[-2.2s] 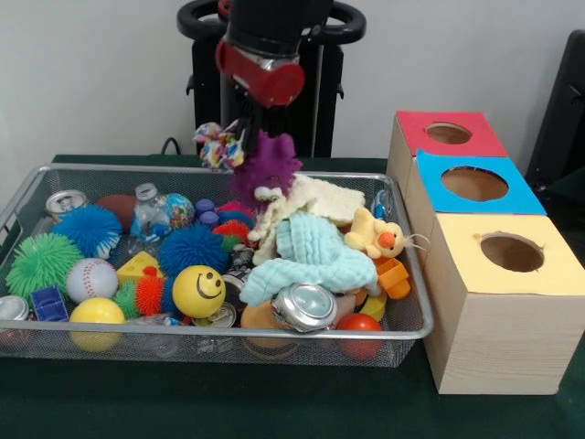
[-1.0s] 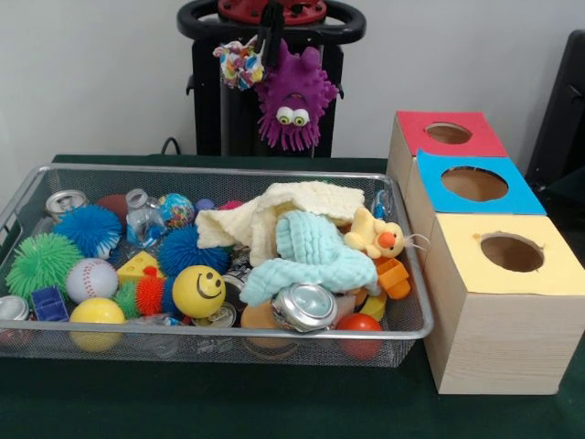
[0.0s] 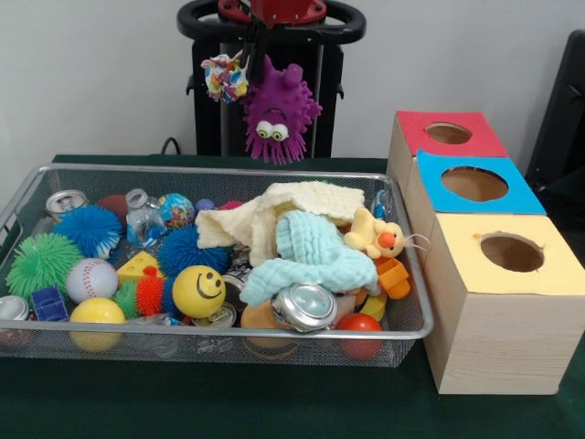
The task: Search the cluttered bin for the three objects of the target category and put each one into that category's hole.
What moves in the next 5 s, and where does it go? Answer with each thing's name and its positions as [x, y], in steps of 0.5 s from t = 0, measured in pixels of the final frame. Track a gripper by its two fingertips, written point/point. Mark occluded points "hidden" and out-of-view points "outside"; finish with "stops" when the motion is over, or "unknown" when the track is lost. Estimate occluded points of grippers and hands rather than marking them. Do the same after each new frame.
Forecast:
crumpled multicolored paper: [225, 78] [223, 80] [221, 89] [220, 100] [221, 142] [223, 192] stops
purple spiky monster toy: [280, 112] [277, 115] [275, 122] [263, 160] [192, 237] [105, 257] [130, 243] stops
gripper: [242, 71]/[242, 71] [240, 74]/[240, 74] [239, 82]/[239, 82] [234, 83]/[234, 83] [239, 92]/[221, 75] [239, 92]/[220, 75] [235, 94]/[216, 77] [212, 116]/[194, 101] [184, 157]/[168, 141] [210, 180]/[193, 164] [245, 189]/[225, 173]

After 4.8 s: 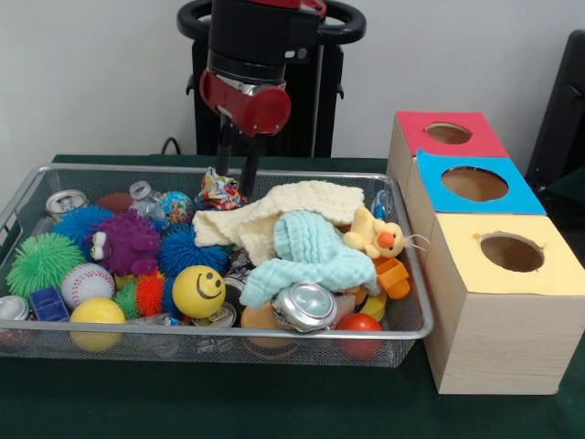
crumpled multicolored paper: [220, 192] [222, 191] [222, 191] [221, 191] [220, 191] [219, 192] [216, 188] [219, 190] [220, 189] [222, 187] [232, 182]
gripper: [231, 187]/[212, 171] [248, 188]/[229, 172] [241, 182]/[223, 167] [238, 179]/[220, 165] [241, 187]/[222, 172] [238, 197]/[219, 183] [233, 194]/[215, 180] [230, 188]/[213, 175] [220, 176]/[220, 176] [220, 172]/[220, 172] [233, 158]/[231, 156]

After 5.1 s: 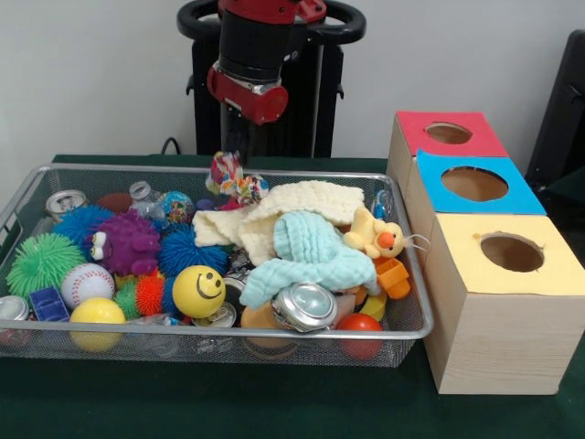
crumpled multicolored paper: [235, 180] [228, 189] [228, 189] [228, 189] [228, 190] [228, 196] [227, 199] [224, 197] [223, 192] [232, 188] [250, 187]
gripper: [240, 158]/[229, 151] [241, 156]/[221, 143] [233, 154]/[213, 140] [234, 166]/[214, 153] [230, 183]/[211, 170] [231, 196]/[211, 183] [220, 196]/[219, 195] [218, 194]/[218, 194] [214, 188]/[214, 188] [226, 182]/[226, 182] [241, 182]/[241, 182]

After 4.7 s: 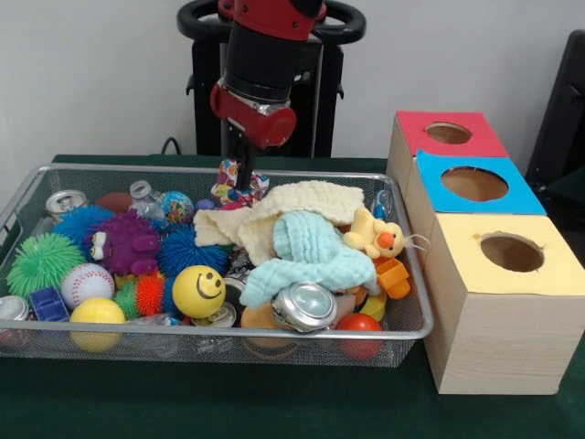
crumpled multicolored paper: [239, 187] [258, 187] [295, 179] [341, 175] [371, 178] [392, 179] [442, 208] [502, 248] [557, 260] [570, 240] [549, 224]
gripper: [229, 181]/[229, 181] [244, 184]/[244, 184] [279, 176]/[279, 176] [326, 169]/[326, 169] [355, 171]/[355, 171] [372, 171]/[372, 171] [413, 192]/[413, 192] [478, 241]/[478, 241] [544, 259]/[544, 259] [571, 238]/[571, 238] [542, 220]/[542, 220]

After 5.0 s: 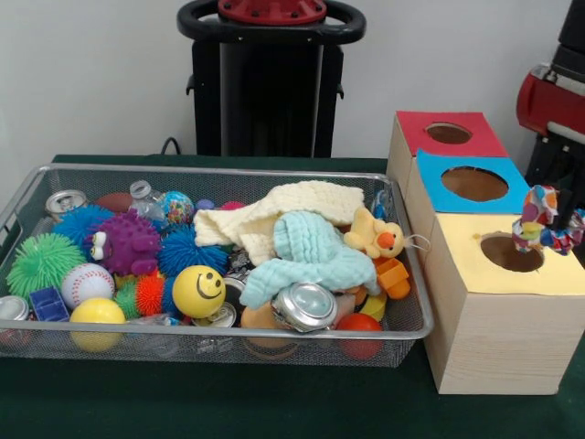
crumpled multicolored paper: [549, 224] [507, 200] [484, 190] [482, 195] [488, 199] [502, 204] [503, 209] [495, 241] [497, 248] [505, 251] [505, 251]
gripper: [539, 218]/[539, 218] [497, 197]/[497, 197] [468, 183]/[468, 183] [469, 191]/[469, 191] [473, 194]/[473, 194] [485, 198]/[485, 198] [491, 205]/[491, 205] [505, 224]/[471, 205] [520, 229]/[485, 211] [511, 224]/[503, 219] [506, 223]/[506, 223]

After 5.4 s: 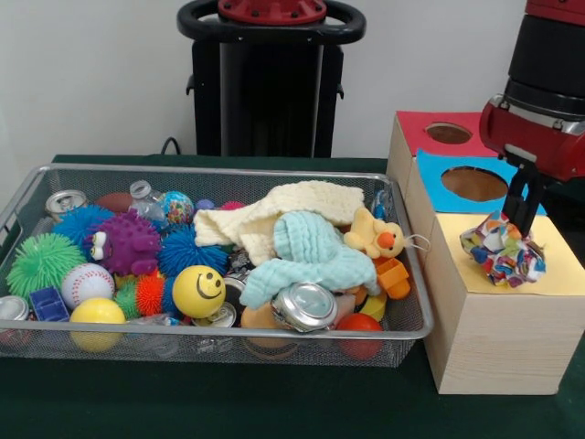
crumpled multicolored paper: [505, 251] [497, 251] [499, 253] [506, 249] [511, 249] [508, 247] [504, 243] [506, 246] [519, 240] [541, 223] [551, 209]
gripper: [502, 227]/[502, 227] [493, 239]/[493, 239] [495, 251]/[495, 251] [507, 264]/[495, 257] [516, 267]/[485, 248] [508, 260]/[491, 249] [506, 250]/[506, 250] [511, 243]/[511, 243] [540, 220]/[540, 220] [569, 187]/[569, 187] [577, 177]/[577, 177]

